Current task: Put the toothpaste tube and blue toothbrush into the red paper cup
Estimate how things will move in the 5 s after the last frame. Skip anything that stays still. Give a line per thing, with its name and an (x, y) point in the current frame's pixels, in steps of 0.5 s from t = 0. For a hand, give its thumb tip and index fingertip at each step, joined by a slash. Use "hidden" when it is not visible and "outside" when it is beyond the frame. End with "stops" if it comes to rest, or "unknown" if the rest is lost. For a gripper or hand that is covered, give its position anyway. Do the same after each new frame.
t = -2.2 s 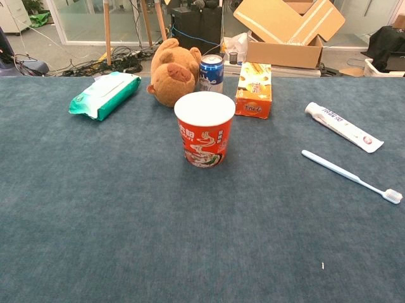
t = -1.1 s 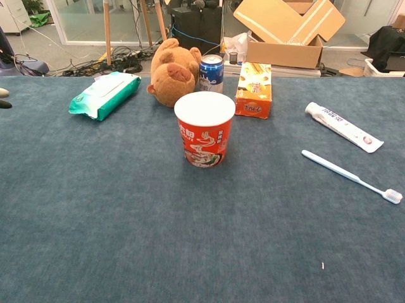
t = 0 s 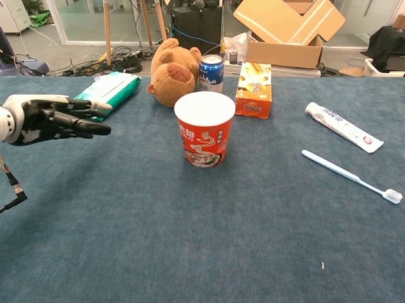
red paper cup: (204, 129) (204, 129) (204, 129) (204, 129) (215, 130) (231, 132) (250, 134) (260, 135) (263, 136) (268, 136) (276, 139)
left robot hand: (109, 131)/(111, 108) (140, 124)/(137, 105) (165, 126)/(159, 109) (185, 133)/(179, 117) (200, 141)/(189, 120) (216, 151)/(204, 129) (239, 161)/(223, 136) (247, 161)/(230, 137) (246, 156)/(230, 133) (254, 159)/(236, 134) (264, 166)/(246, 137)

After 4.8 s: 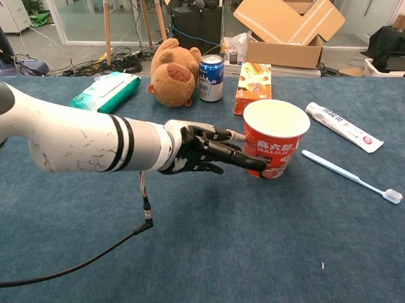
left robot hand: (266, 166)/(246, 138) (261, 165)/(246, 136) (177, 136)/(180, 89) (77, 139)/(94, 77) (16, 137)/(28, 70) outside outside outside outside outside outside
right robot hand: outside outside outside outside outside (373, 115)/(377, 55) (356, 118)/(362, 64) (335, 121)/(343, 72) (322, 122)/(331, 76) (325, 126)/(334, 82) (339, 129)/(347, 85)

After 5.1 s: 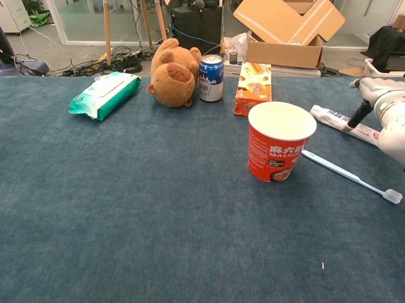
white toothpaste tube: (350, 126) (354, 125) (354, 125) (354, 125) (354, 125) (354, 125) (354, 126) (354, 126) (353, 126) (350, 125) (344, 117)
right robot hand: (342, 129)/(351, 86) (371, 122)/(382, 76) (349, 118)/(355, 80) (327, 119)/(327, 93) (323, 121)/(323, 102) (327, 124)/(328, 109) (328, 123)/(330, 112) (330, 124)/(333, 114) (330, 125)/(333, 115) (327, 123)/(330, 113) (327, 113)/(330, 101)

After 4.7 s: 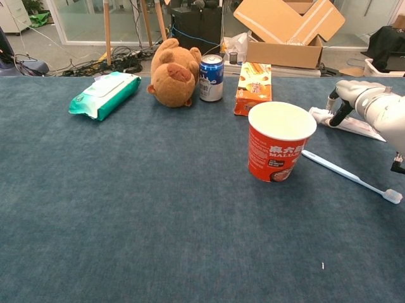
white toothpaste tube: (347, 124) (342, 112) (341, 97) (343, 76) (326, 46) (318, 40) (309, 39) (298, 64) (299, 87) (299, 105) (293, 119)
right robot hand: (326, 122)/(328, 111) (328, 107)/(330, 94) (340, 90)/(344, 75) (347, 67)/(351, 52) (336, 36)/(339, 25) (331, 22)/(334, 12) (323, 18)/(326, 8) (309, 52)/(311, 40) (307, 76)/(308, 62) (307, 93)/(306, 77) (301, 109)/(299, 92)

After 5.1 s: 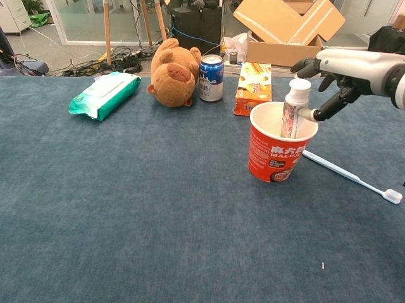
white toothpaste tube: (292, 122) (284, 126) (279, 129) (271, 130) (269, 130) stops
right robot hand: (299, 112)/(297, 95) (292, 120)/(290, 103) (287, 127)/(285, 111) (279, 128)/(276, 117) (277, 124)/(274, 116) (294, 118)/(287, 104) (342, 113)/(329, 72) (367, 133)/(353, 82) (366, 154)/(354, 104) (358, 168)/(347, 120) (347, 175)/(338, 128)

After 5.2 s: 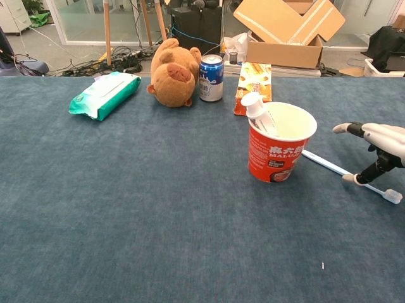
light blue toothbrush: (352, 177) (352, 177) (353, 172) (356, 166) (356, 165) (356, 165) (356, 165) (356, 165) (356, 165) (358, 167) (360, 172)
right robot hand: (344, 177)/(334, 131) (345, 177)/(334, 131) (350, 173)/(341, 129) (354, 165)/(346, 121) (347, 164)/(336, 126) (342, 174)/(327, 154) (333, 181)/(321, 165) (328, 181)/(319, 169) (324, 181)/(317, 171) (324, 182)/(320, 173) (325, 183)/(323, 175)

